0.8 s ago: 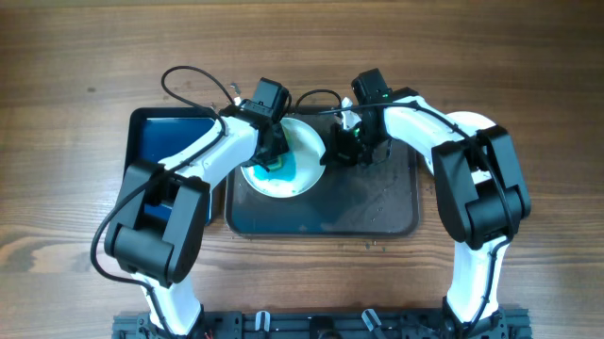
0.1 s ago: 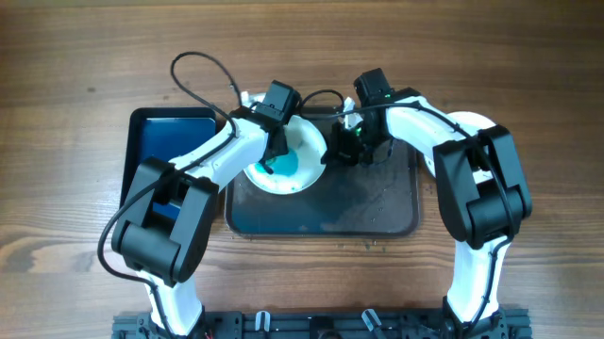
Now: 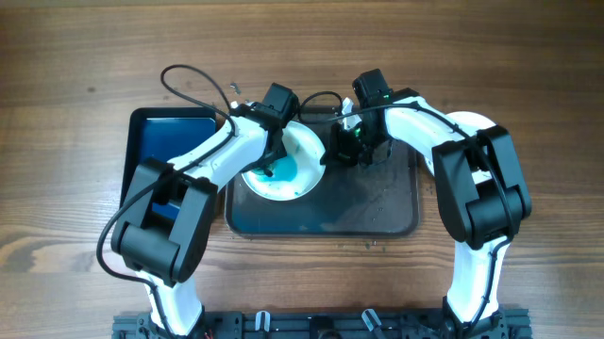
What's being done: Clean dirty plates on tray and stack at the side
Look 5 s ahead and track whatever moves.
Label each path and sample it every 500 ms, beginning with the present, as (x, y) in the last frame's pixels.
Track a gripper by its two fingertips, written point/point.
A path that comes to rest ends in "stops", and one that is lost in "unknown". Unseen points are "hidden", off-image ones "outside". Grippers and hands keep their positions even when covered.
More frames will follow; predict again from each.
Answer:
white plate: (284, 160) (286, 154) (287, 151) (309, 135) (344, 123) (388, 112) (436, 134) (467, 152) stops
green sponge: (272, 164) (295, 163) (267, 128) (252, 113) (246, 106) (246, 105) (246, 106) (213, 133) (165, 174) (165, 180) (165, 181)
robot's left gripper: (256, 158)/(256, 158) (296, 157)/(297, 157) (264, 121)/(264, 121) (241, 97)/(241, 97) (241, 97)/(241, 97) (242, 94)/(242, 94) (242, 93)/(242, 93) (215, 113)/(215, 113) (148, 182)/(171, 166) (141, 148)/(186, 118) (139, 149)/(185, 118)
robot's right gripper: (322, 163)/(323, 164) (323, 163)/(324, 163) (324, 164)/(324, 164) (360, 138)/(361, 138) (380, 118)/(381, 117) (404, 130)/(404, 130) (506, 173)/(508, 175) (441, 109)/(467, 123) (407, 109)/(439, 117) (416, 112)/(451, 118) (438, 146)/(490, 151)

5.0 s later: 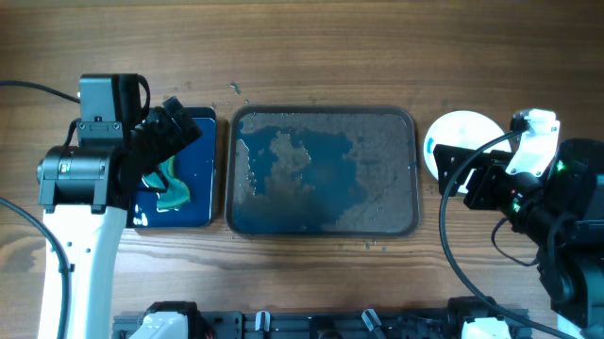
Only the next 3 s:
robot's left gripper: (139, 149)/(185, 118) (139, 149)/(185, 118) (139, 149)/(185, 118) (139, 149)/(185, 118) (138, 103)/(188, 83) (156, 176)/(206, 177) (153, 182)/(203, 180)
robot's right gripper: (438, 146)/(490, 151) (435, 114)/(495, 97) (415, 180)/(468, 163) (411, 184)/(462, 167) stops

